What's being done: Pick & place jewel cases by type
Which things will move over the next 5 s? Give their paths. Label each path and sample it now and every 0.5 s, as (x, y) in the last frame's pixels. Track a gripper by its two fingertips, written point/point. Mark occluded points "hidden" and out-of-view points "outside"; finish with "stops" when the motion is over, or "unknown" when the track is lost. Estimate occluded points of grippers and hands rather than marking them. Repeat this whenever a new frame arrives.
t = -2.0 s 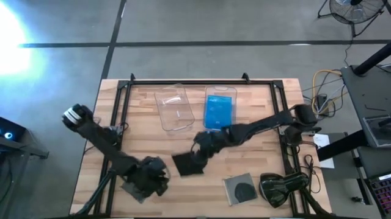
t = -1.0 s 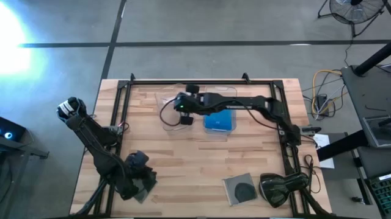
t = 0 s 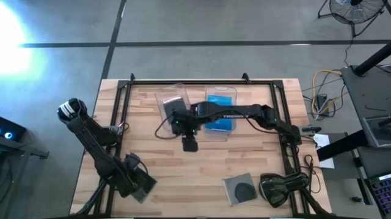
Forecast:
dark grey jewel case: (141, 186) (148, 179) (156, 172) (161, 168) (161, 168) (167, 171) (172, 174) (178, 177) (174, 172) stops
robot's left gripper: (131, 174)/(136, 177) (144, 176)/(148, 180) (164, 156)/(169, 159) (145, 158)/(149, 161) (144, 166)/(148, 168) (161, 178)/(164, 180) (171, 184)/(174, 187) (167, 185)/(170, 189) (164, 179)/(167, 183) (154, 152)/(158, 154) (158, 159)/(162, 161)
robot's right gripper: (183, 142)/(183, 136) (187, 151)/(188, 146) (183, 146)/(185, 141) (197, 158)/(199, 153) (196, 167)/(198, 164) (193, 169)/(195, 167) (192, 171)/(195, 169) (182, 174)/(184, 171) (198, 168)/(200, 164) (193, 178)/(194, 175) (190, 183)/(192, 181)

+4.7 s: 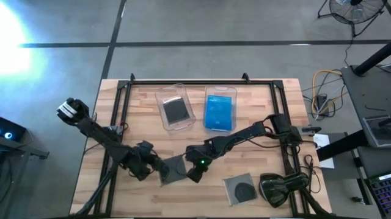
robot's left gripper: (157, 156)/(161, 158) (158, 164)/(161, 166) (162, 180)/(164, 182) (160, 177)/(163, 179) (167, 181)/(170, 184) stops
robot's right gripper: (192, 180)/(194, 177) (187, 183)/(190, 181) (184, 164)/(187, 162) (189, 165)/(192, 162) (187, 170)/(189, 167) (178, 171)/(180, 168) (178, 176)/(180, 173) (173, 177)/(174, 174) (168, 171)/(171, 165) (185, 165)/(190, 161) (178, 171)/(182, 166)

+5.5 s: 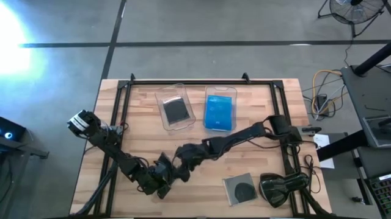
dark grey jewel case: (167, 167) (164, 163) (163, 161) (168, 128) (178, 105) (177, 114) (178, 117) stops
grey jewel case with dark circle: (240, 189) (240, 189) (240, 189) (240, 189) (240, 189) (240, 189) (240, 189) (240, 189) (240, 189) (238, 188) (227, 184)
robot's left gripper: (167, 182)/(170, 186) (167, 182)/(170, 186) (168, 184)/(171, 188) (155, 184)/(159, 187) (155, 177)/(160, 179) (158, 176)/(163, 177) (159, 171)/(163, 173) (170, 179)/(173, 183) (166, 186)/(169, 190) stops
robot's right gripper: (173, 178)/(176, 173) (171, 176)/(174, 172) (173, 166)/(173, 166) (172, 149)/(172, 149) (182, 114)/(182, 114) (179, 124)/(182, 122) (204, 133)/(205, 124) (233, 167)/(229, 160) (226, 184)/(222, 179) (225, 183)/(221, 178) (203, 181)/(199, 176)

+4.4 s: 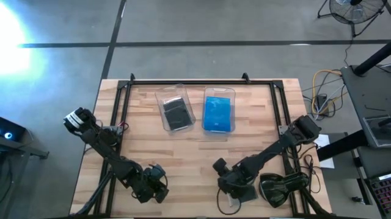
grey jewel case with dark circle: (240, 189) (227, 184) (225, 183) (223, 183) (220, 183) (208, 181) stops
robot's left gripper: (166, 187)/(169, 191) (166, 187)/(169, 191) (166, 187)/(169, 191) (166, 186)/(169, 190) (166, 186)/(169, 190) (168, 184)/(171, 187) (179, 183)/(182, 187) (184, 194)/(186, 198) (186, 190)/(189, 192) (189, 183)/(193, 184) (188, 185)/(191, 186)
robot's right gripper: (224, 184)/(220, 178) (208, 183)/(205, 177) (197, 161)/(195, 155) (225, 182)/(221, 177) (213, 180)/(210, 176) (194, 164)/(193, 159) (230, 177)/(229, 172) (224, 188)/(223, 183) (217, 185)/(218, 180) (213, 186)/(216, 182) (214, 181)/(217, 177)

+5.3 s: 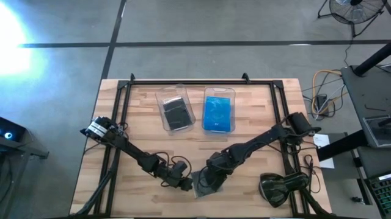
grey jewel case with dark circle: (206, 182) (202, 183) (197, 184) (195, 185) (194, 185) (189, 163) (183, 135) (177, 106) (177, 111) stops
robot's left gripper: (188, 183)/(192, 185) (189, 182)/(192, 184) (180, 184)/(183, 187) (178, 185)/(182, 188) (181, 185)/(185, 188) (180, 173)/(184, 176) (170, 156)/(173, 158) (170, 154)/(173, 155) (170, 152)/(173, 154) (170, 148)/(173, 150) (182, 133)/(182, 136)
robot's right gripper: (220, 179)/(224, 175) (214, 185)/(217, 182) (206, 182)/(208, 179) (196, 184)/(198, 181) (191, 179)/(194, 175) (195, 169)/(195, 169) (188, 112)/(188, 112) (179, 105)/(179, 105) (187, 107)/(190, 104) (189, 105)/(189, 99) (215, 106)/(216, 100)

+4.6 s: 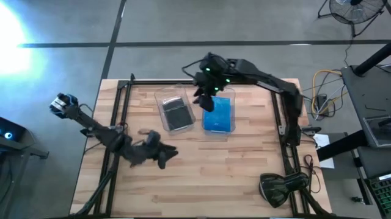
robot's left gripper: (174, 147)/(176, 150) (179, 131)/(179, 132) (163, 124)/(161, 129) (156, 128)/(153, 133) (153, 131)/(151, 136) (154, 132)/(152, 137) (150, 126)/(148, 130) (151, 124)/(149, 129) (152, 125)/(150, 129) (154, 127)/(152, 131) (154, 129)/(153, 135)
robot's right gripper: (193, 104)/(193, 98) (222, 99)/(225, 93) (244, 103)/(246, 98) (252, 110)/(252, 106) (247, 117)/(247, 112) (243, 125)/(243, 122) (248, 120)/(248, 117) (248, 127)/(247, 123) stops

